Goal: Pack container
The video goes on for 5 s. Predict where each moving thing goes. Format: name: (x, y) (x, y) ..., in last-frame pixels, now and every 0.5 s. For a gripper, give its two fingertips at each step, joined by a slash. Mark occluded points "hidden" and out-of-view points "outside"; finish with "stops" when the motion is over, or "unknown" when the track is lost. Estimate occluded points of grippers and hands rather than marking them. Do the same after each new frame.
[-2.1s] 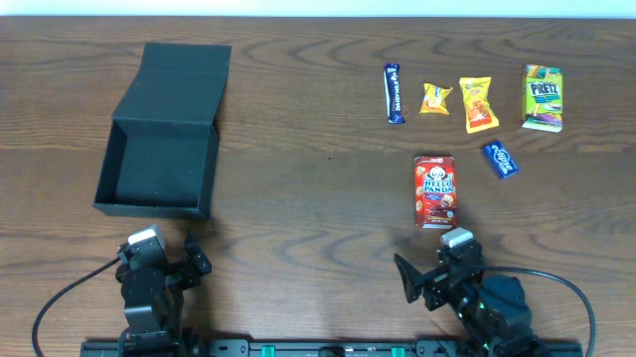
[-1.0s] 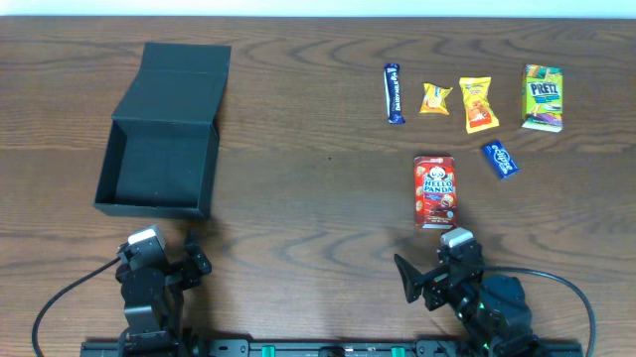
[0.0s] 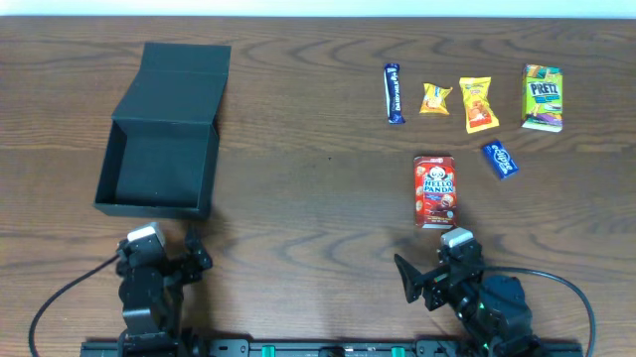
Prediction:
black box with open lid: (165, 133) (165, 133) (165, 133) (165, 133) (165, 133) (165, 133) (166, 133) (204, 121) (258, 97) (291, 93) (299, 109)
left gripper: (191, 226)/(131, 230) (191, 199)/(123, 205) (189, 171)/(125, 171) (207, 168)/(149, 168) (213, 166)/(183, 166) (215, 164)/(194, 164) (218, 163)/(205, 163) (258, 150)/(246, 151) (311, 125)/(299, 126) (347, 121)/(334, 124) (358, 139)/(345, 143)

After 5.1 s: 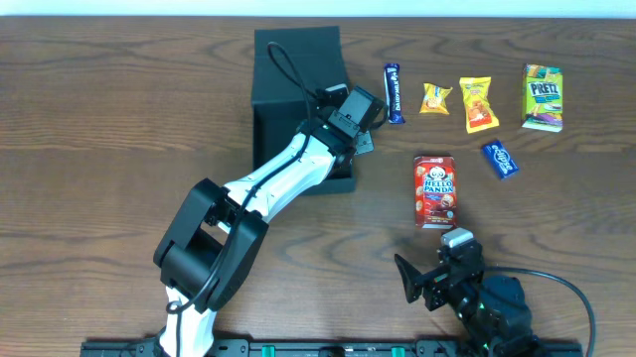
left gripper: (361, 143)/(347, 147) (359, 148)/(345, 150) (358, 150)/(344, 150) (353, 146)/(337, 144) (339, 133)/(316, 129) (263, 157)/(240, 153) (230, 204)/(207, 200) (228, 227)/(208, 221) stops
right gripper: (396, 255)/(446, 233) (394, 256)/(445, 233) (394, 256)/(444, 233) (394, 256)/(444, 233) (394, 256)/(444, 233) (394, 256)/(444, 233) (394, 256)/(444, 233) (394, 256)/(444, 233) (394, 255)/(444, 232) (394, 248)/(444, 226) (394, 241)/(443, 220)

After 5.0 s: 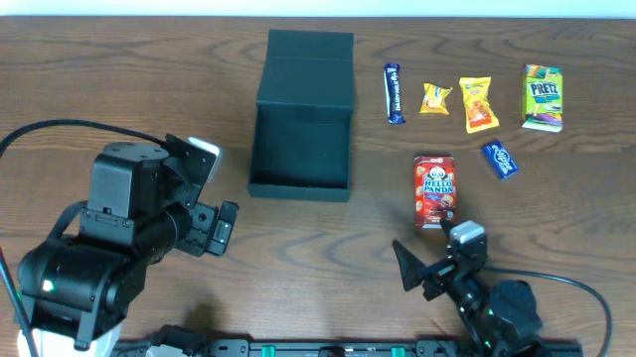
green Pretz box: (543, 97) (543, 97) (543, 97) (543, 97) (543, 97) (543, 97) (543, 97) (543, 95) (488, 92) (394, 89) (301, 85)
right gripper: (394, 241)/(443, 220) (408, 227)/(460, 211) (442, 196)/(495, 188) (487, 155)/(542, 156) (533, 113)/(589, 123) (537, 98)/(594, 108) (529, 100)/(577, 107) (526, 104)/(566, 109) (474, 102)/(512, 101) (387, 99)/(422, 90) (300, 97)/(333, 79)

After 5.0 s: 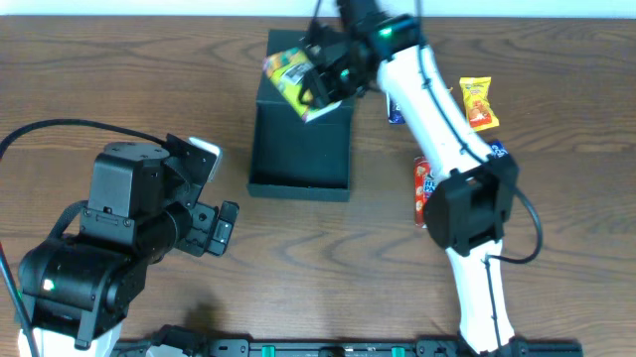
green Pretz box: (301, 85) (284, 122) (281, 139) (281, 146) (278, 150) stops
right gripper: (300, 97)/(333, 79) (273, 125)/(308, 117) (263, 141)/(301, 139) (262, 148)/(300, 148) (254, 148)/(302, 149) (259, 129)/(325, 134) (312, 95)/(380, 100) (369, 94)/(440, 96) (389, 131)/(458, 131) (401, 159)/(469, 158) (404, 169)/(462, 166)

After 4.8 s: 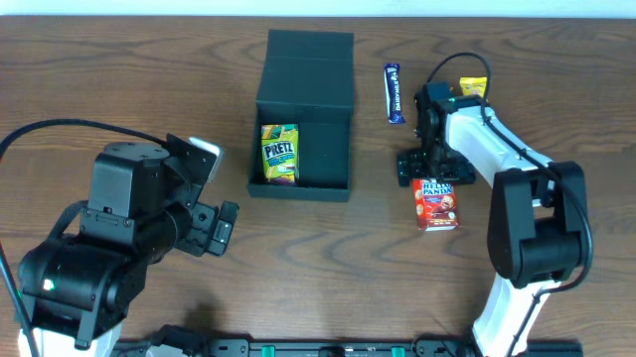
red Hello Panda box: (434, 194) (430, 193) (419, 162) (345, 130) (312, 144) (315, 151) stops
right gripper: (401, 169)/(470, 166) (408, 169)/(450, 166) (400, 134)/(442, 134) (327, 104)/(369, 104) (292, 118)/(336, 118) (287, 122)/(346, 125) (295, 115)/(340, 117) (308, 124)/(330, 125) (312, 135)/(328, 135) (312, 133)/(328, 133) (312, 122)/(331, 122)

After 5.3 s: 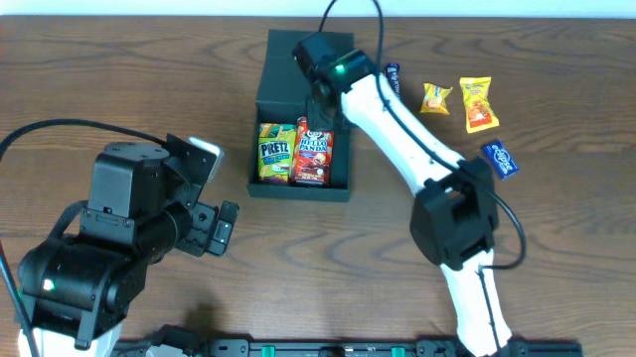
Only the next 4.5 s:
blue Dairy Milk bar: (394, 93) (394, 93) (394, 93) (394, 93) (394, 94) (395, 92) (388, 82) (350, 105) (346, 138) (344, 159)
right gripper: (312, 115)/(332, 115) (375, 67)/(407, 67) (387, 71)/(413, 71) (384, 91)/(407, 90) (386, 96)/(405, 95) (389, 95)/(403, 94) (381, 80)/(396, 79) (342, 103)/(357, 102) (338, 135)/(352, 135) (335, 155)/(350, 155)

